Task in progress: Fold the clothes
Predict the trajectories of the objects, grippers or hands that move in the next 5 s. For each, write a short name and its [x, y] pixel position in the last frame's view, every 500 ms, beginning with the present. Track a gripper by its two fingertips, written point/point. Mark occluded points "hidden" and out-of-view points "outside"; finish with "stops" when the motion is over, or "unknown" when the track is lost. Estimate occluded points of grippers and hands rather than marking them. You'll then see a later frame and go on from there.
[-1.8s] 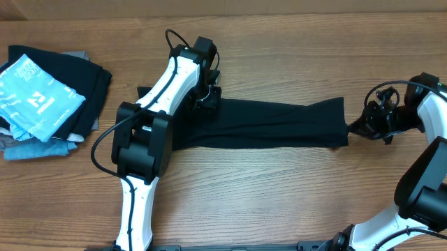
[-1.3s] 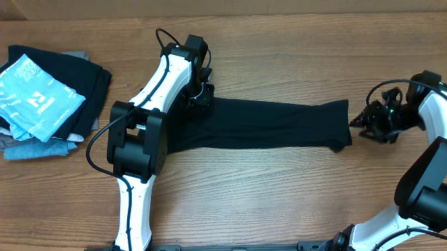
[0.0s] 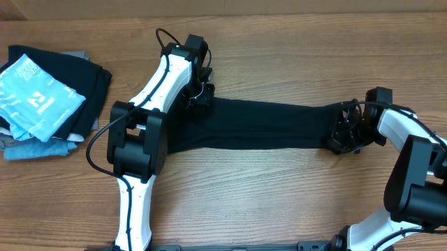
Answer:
robot's left gripper: [199, 109]/[205, 110] [221, 72]/[222, 72] [249, 96]/[249, 96] [244, 94]/[244, 94] [221, 61]/[225, 62] [158, 56]/[163, 55] stops
robot's right gripper: [322, 142]/[322, 142] [321, 114]/[321, 114] [326, 128]/[326, 128] [328, 131]/[328, 131] [279, 115]/[282, 114] [251, 126]/[259, 117] [232, 145]/[238, 132] [234, 144]/[236, 137] [236, 145]/[237, 142] [236, 147]/[238, 139] [234, 145]/[237, 136]

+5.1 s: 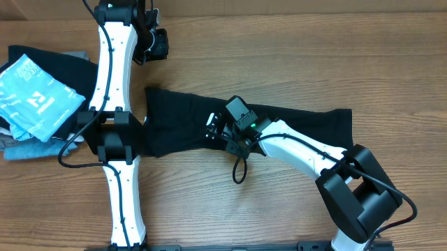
robot's left gripper: [159, 58]/[166, 57] [159, 58]/[166, 57] [159, 58]/[166, 57] [159, 59]/[166, 57] [159, 58]/[166, 57] [159, 59]/[166, 58] [159, 59]/[166, 58] [158, 58]/[166, 57] [167, 57]/[172, 56] [204, 72]/[205, 72] [209, 94]/[209, 94]
robot's right gripper: [233, 144]/[237, 135] [230, 143]/[234, 132] [220, 140]/[223, 130] [219, 140]/[223, 130] [221, 142]/[224, 133] [226, 140]/[229, 132] [233, 132]/[234, 130] [234, 150]/[234, 149] [235, 121]/[242, 115] [326, 119]/[327, 120] [327, 125]/[327, 125]

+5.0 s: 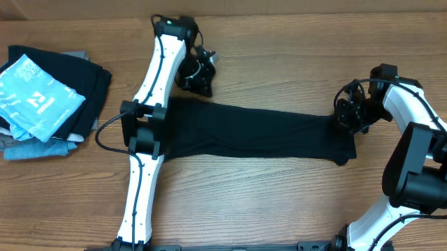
black garment: [240, 132] [240, 132] [240, 132] [240, 132] [240, 132] [240, 132] [240, 132] [240, 132] [253, 125] [263, 120] [258, 120]
robot's left gripper: [209, 94]/[209, 94] [151, 86]/[151, 86] [166, 84]/[166, 84] [181, 106]/[181, 106] [171, 102]/[173, 100] [147, 58]/[156, 54] [195, 73]/[209, 74] [185, 71]/[200, 71] [187, 70]/[200, 70] [241, 86]/[242, 86] [273, 109]/[279, 117]
robot's right gripper: [327, 125]/[327, 125] [324, 119]/[324, 119] [324, 116]/[324, 116] [325, 116]/[325, 116] [325, 116]/[325, 116] [326, 119]/[327, 119] [349, 118]/[369, 127] [332, 131]/[340, 137] [341, 117]/[341, 117] [362, 111]/[363, 111] [355, 111]/[355, 111]

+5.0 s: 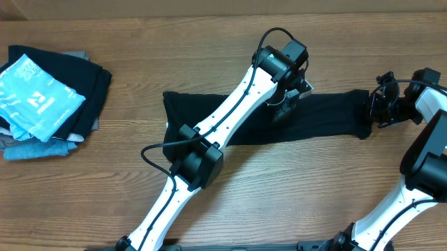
black garment: [258, 120] [258, 120] [258, 120] [258, 120] [258, 121] [258, 122] [263, 122] [275, 118] [303, 112] [287, 111] [282, 113]
robot's left gripper: [273, 109]/[279, 117] [261, 120]/[271, 130] [268, 127]/[275, 136] [266, 132]/[269, 135] [268, 132]/[269, 134] [270, 140]/[270, 140] [266, 137]/[271, 144] [197, 60]/[208, 62] [174, 58]/[186, 58] stops
robot's right gripper: [355, 111]/[355, 111] [355, 111]/[355, 111] [355, 111]/[355, 111] [355, 111]/[355, 111] [355, 111]/[355, 111] [355, 111]/[355, 111] [355, 111]/[355, 111] [372, 101]/[373, 101] [402, 84]/[403, 84] [328, 64]/[329, 64] [303, 98]/[304, 98]

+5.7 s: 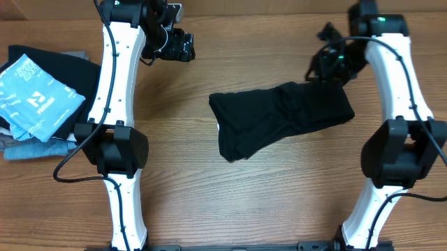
robot's left gripper: [167, 55]/[193, 56] [167, 54]/[193, 55] [167, 55]/[193, 56] [166, 55]/[193, 56] [188, 46]/[189, 47] [255, 63]/[256, 63] [266, 65]/[266, 65] [257, 71]/[257, 71] [237, 70]/[237, 70] [192, 73]/[208, 71] [180, 76]/[200, 74]
robot's right gripper: [307, 80]/[318, 80] [292, 118]/[292, 118] [290, 94]/[290, 94] [271, 107]/[271, 107] [284, 69]/[284, 70] [294, 119]/[294, 119] [290, 134]/[290, 134] [289, 113]/[289, 113] [275, 119]/[275, 119] [334, 76]/[351, 80] [345, 106]/[359, 107]

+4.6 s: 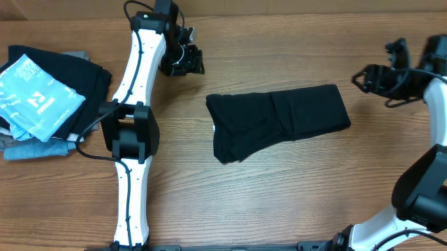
black garment: [272, 119] [272, 119] [268, 120] [280, 118] [305, 110] [294, 114] [281, 121] [271, 127] [261, 134] stops
robot's left gripper: [186, 74]/[204, 72] [180, 77]/[200, 74] [179, 77]/[199, 75] [182, 77]/[196, 75] [171, 76]/[186, 74] [170, 76]/[185, 74] [170, 75]/[186, 73] [170, 74]/[186, 72] [170, 74]/[186, 72] [181, 64]/[188, 63] [263, 91]/[263, 92]
robot's right gripper: [352, 81]/[370, 85] [341, 106]/[354, 107] [326, 103]/[335, 103] [332, 101]/[333, 101] [358, 74]/[359, 74] [300, 82]/[301, 82] [275, 97]/[276, 96] [264, 117]/[265, 117] [246, 135]/[262, 128] [244, 120]/[263, 109] [347, 61]/[378, 66]

